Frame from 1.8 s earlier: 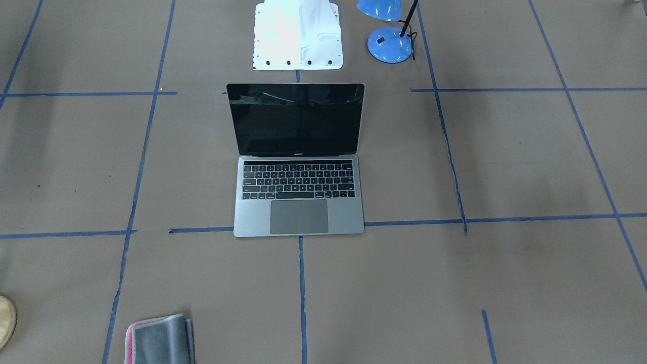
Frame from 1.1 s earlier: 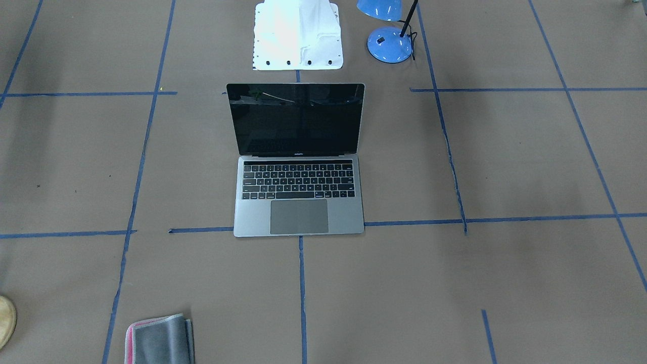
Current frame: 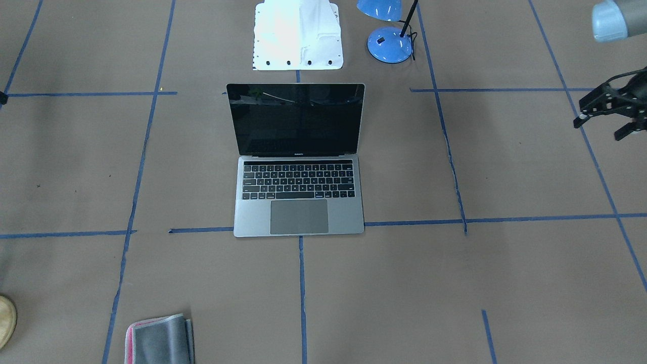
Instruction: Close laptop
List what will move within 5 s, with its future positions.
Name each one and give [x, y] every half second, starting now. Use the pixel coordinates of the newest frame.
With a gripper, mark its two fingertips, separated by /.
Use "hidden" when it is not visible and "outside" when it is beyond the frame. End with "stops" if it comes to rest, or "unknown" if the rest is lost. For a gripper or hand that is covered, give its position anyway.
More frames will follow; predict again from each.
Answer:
silver laptop: [298, 160] [298, 160] [298, 160] [298, 160] [298, 160] [298, 160] [298, 161] [298, 162] [298, 163] [298, 169] [298, 176]
robot's left gripper: [614, 138]/[576, 126] [519, 137]/[487, 123] [465, 123]/[437, 107] [415, 106]/[390, 89] [357, 86]/[355, 85] [346, 86]/[346, 86] [345, 87]/[345, 87] [345, 90]/[345, 90] [351, 100]/[351, 100] [354, 112]/[354, 112] [352, 132]/[352, 132]
robot's right gripper: [6, 101]/outside [90, 96]/[62, 111] [165, 84]/[141, 100] [203, 72]/[188, 84] [227, 72]/[227, 72] [249, 72]/[249, 72] [246, 85]/[246, 85] [241, 91]/[241, 91] [251, 93]/[251, 93] [245, 105]/[245, 105] [245, 135]/[245, 135]

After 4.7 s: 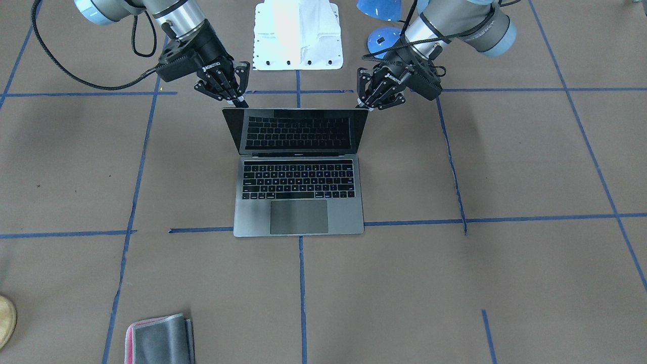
silver laptop: [297, 172] [298, 180] [299, 187] [299, 195] stops
robot's left gripper: [354, 117]/[353, 117] [353, 145]/[353, 145] [351, 183]/[351, 183] [353, 198]/[353, 198] [394, 190]/[372, 189] [483, 161]/[444, 157] [610, 142]/[567, 136] outside/[629, 113] outside/[637, 93] outside/[642, 89] outside
robot's right gripper: [246, 115]/[246, 115] [242, 148]/[242, 148] [246, 187]/[246, 187] [248, 197]/[248, 197] [244, 191]/[217, 189] [180, 175]/[138, 178] [61, 163]/[14, 173] outside outside stops

